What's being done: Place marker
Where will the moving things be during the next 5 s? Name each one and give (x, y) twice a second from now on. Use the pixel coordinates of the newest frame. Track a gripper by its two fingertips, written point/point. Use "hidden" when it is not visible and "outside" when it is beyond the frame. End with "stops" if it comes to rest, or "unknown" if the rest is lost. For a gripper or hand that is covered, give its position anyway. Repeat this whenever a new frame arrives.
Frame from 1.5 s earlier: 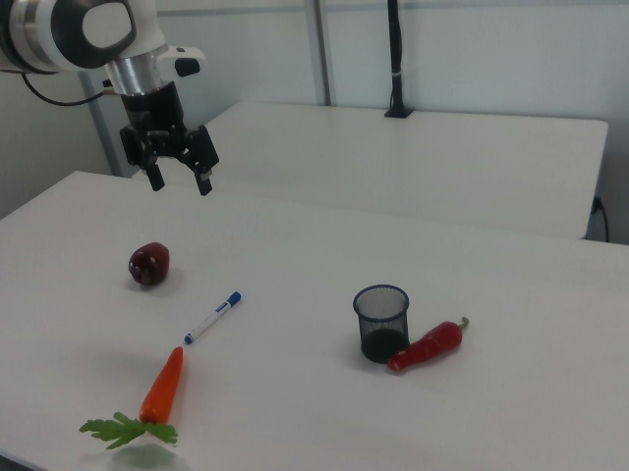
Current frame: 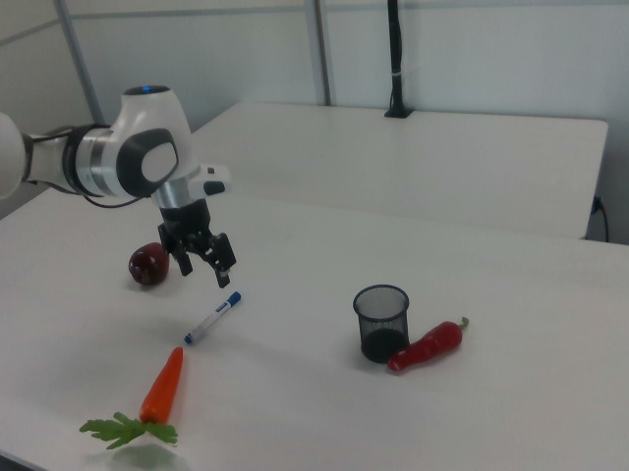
white marker with blue cap: (213, 318) (213, 318) (213, 318) (211, 285) (209, 251) (207, 218) (270, 206) (340, 216) (381, 245) (391, 277) (386, 307)
gripper: (223, 285)/(189, 275) (235, 312)/(208, 302) (226, 312)/(215, 307) (223, 309)/(217, 307) (223, 277)/(217, 275) (218, 211)/(212, 209) (281, 198)/(275, 196) (356, 200)/(350, 198) (396, 243)/(390, 241) (404, 258)/(397, 255) (409, 268)/(387, 258)

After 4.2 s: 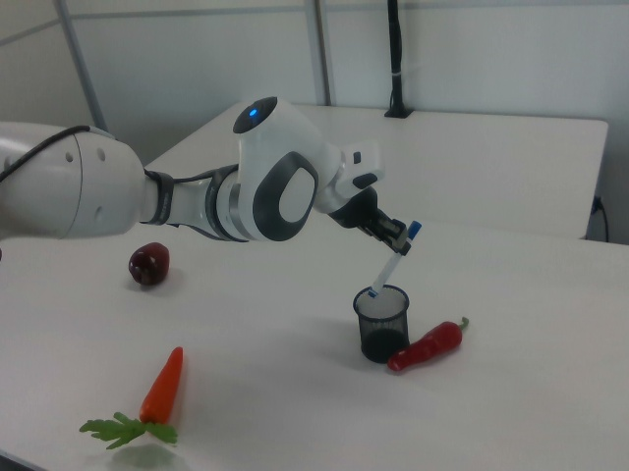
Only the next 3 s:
white marker with blue cap: (394, 260) (389, 290) (385, 314) stops
gripper: (405, 249)/(399, 246) (403, 265)/(394, 262) (409, 263)/(376, 249) (349, 223)/(314, 215) (274, 199)/(241, 192) (232, 193)/(195, 187) (212, 210)/(172, 206)

